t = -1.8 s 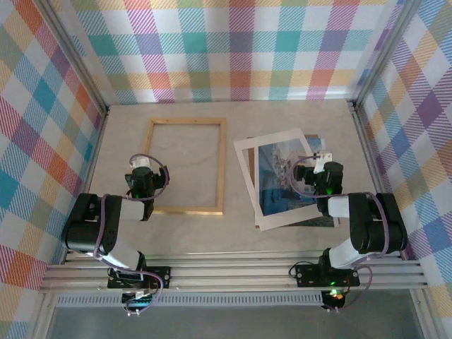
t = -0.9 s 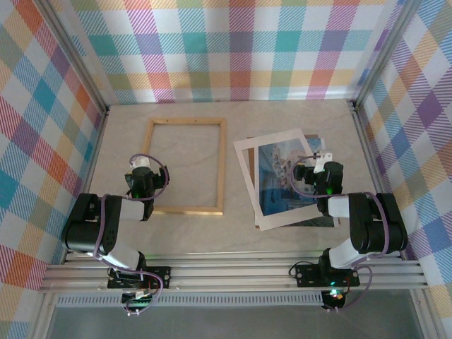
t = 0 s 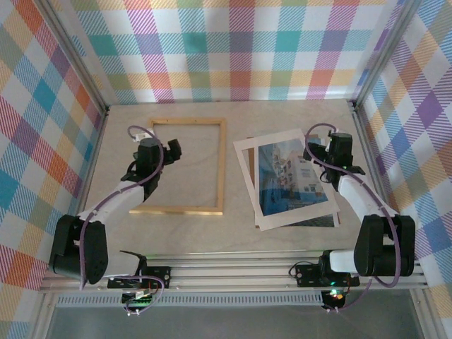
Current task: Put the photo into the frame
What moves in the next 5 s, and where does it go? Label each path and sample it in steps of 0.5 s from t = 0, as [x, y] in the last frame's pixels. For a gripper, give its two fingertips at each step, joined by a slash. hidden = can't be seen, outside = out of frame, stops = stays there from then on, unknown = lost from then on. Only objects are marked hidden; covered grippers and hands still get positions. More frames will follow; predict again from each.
robot's left gripper: [149, 151]/[173, 143] [232, 151]/[256, 148] [268, 169]/[291, 169] [258, 172]/[280, 172] [252, 171]/[274, 170] stops
robot's right gripper: [311, 148]/[335, 155] [321, 162]/[342, 175] [339, 167]/[357, 183] [331, 164]/[346, 180] [325, 164]/[336, 176] [317, 164]/[327, 175] [316, 162]/[328, 172] [312, 166]/[323, 176] [310, 165]/[321, 175] [310, 161]/[321, 171] [307, 162]/[317, 172]

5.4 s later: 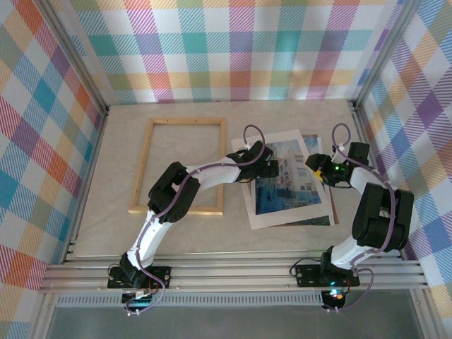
robot's right gripper: [305, 163]/[313, 172] [305, 164]/[315, 172] [298, 167]/[307, 176] [300, 174]/[312, 182] [300, 180]/[312, 191] [300, 187]/[315, 199] [303, 188]/[319, 201] [305, 188]/[321, 201] [304, 186]/[320, 198] [302, 184]/[317, 196] [299, 179]/[314, 191]

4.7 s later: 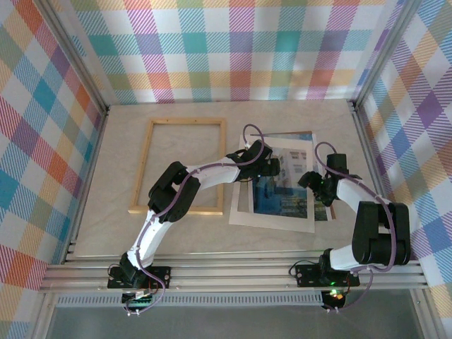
wooden picture frame: [182, 165] [182, 165] [182, 165] [182, 165] [182, 165] [182, 165] [182, 165] [184, 165] [195, 165] [202, 165] [202, 165]
white mat border: [274, 182] [273, 182] [273, 182] [273, 182] [273, 182] [273, 182] [273, 182] [273, 182] [281, 179] [286, 178] [286, 178]
clear plastic sheet: [273, 174] [271, 174] [271, 173] [272, 171] [274, 162] [276, 151] [279, 143] [282, 139] [280, 130] [243, 121] [185, 121]
robot's left gripper: [252, 170]/[275, 169] [252, 170]/[274, 168] [252, 170]/[275, 168] [253, 170]/[275, 168] [234, 157]/[257, 155] [162, 145]/[185, 138] [125, 161]/[146, 149] [137, 168]/[157, 156] [156, 170]/[175, 159] [145, 161]/[165, 148] [124, 165]/[141, 149]
robot's right gripper: [302, 184]/[317, 196] [297, 177]/[312, 189] [295, 184]/[307, 197] [303, 177]/[306, 180] [306, 154]/[307, 154] [303, 133]/[303, 134] [304, 130]/[305, 130] [310, 127]/[310, 127] [310, 121]/[310, 121] [272, 105]/[272, 105] [205, 104]/[205, 105]

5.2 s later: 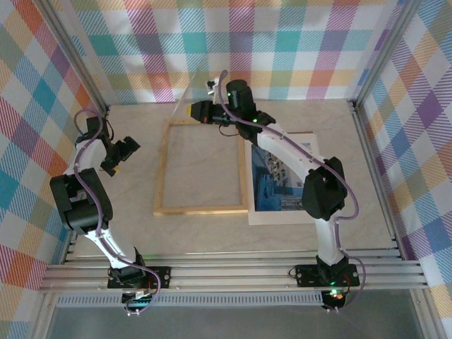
clear plastic sheet: [162, 123] [174, 141] [185, 156] [189, 158] [192, 157] [194, 157] stops
robot's left gripper: [119, 169]/[135, 151] [120, 167]/[136, 149] [130, 165]/[147, 149] [133, 165]/[151, 149] [137, 166]/[154, 151] [137, 167]/[155, 152] stops
robot's right gripper: [189, 110]/[189, 110] [201, 144]/[201, 144] [213, 156]/[213, 157] [216, 155]/[216, 155] [217, 155]/[218, 156] [219, 154]/[219, 154] [220, 154]/[220, 154] stops

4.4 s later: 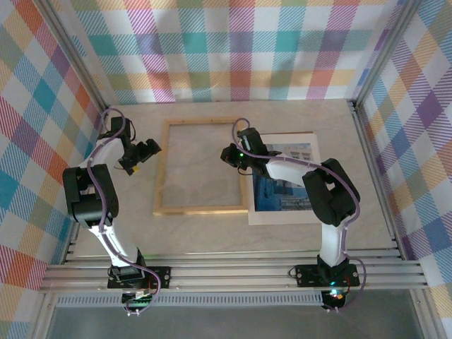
clear plastic sheet: [196, 157] [196, 157] [196, 157] [195, 156] [177, 127] [159, 127] [172, 151] [185, 164] [188, 165] [189, 161] [192, 160]
robot's left gripper: [140, 168]/[158, 154] [140, 168]/[158, 154] [140, 168]/[158, 154] [141, 169]/[159, 154] [136, 169]/[155, 155] [115, 170]/[132, 152] [111, 173]/[127, 155] [126, 171]/[143, 154] [146, 174]/[162, 158] [147, 177]/[164, 162] [147, 177]/[164, 162]
robot's right gripper: [222, 155]/[222, 156] [223, 156]/[223, 156] [223, 156]/[223, 156] [221, 155]/[221, 155] [204, 118]/[204, 118] [180, 111]/[180, 111] [201, 155]/[202, 155] [209, 161]/[209, 162] [206, 161]/[212, 164] [203, 149]/[210, 152] [211, 152]/[212, 153]

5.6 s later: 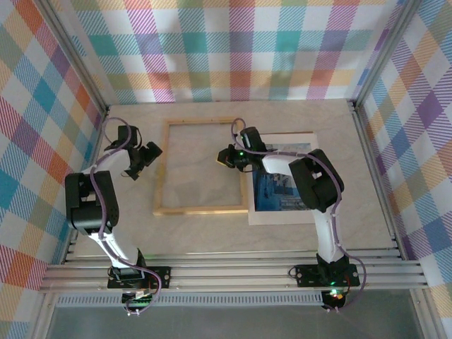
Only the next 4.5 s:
robot's right gripper: [216, 159]/[216, 160] [218, 155]/[218, 156] [219, 156]/[220, 156] [220, 156]/[221, 157] [221, 156]/[222, 157] [222, 154]/[223, 154] [224, 155]/[224, 156] stops

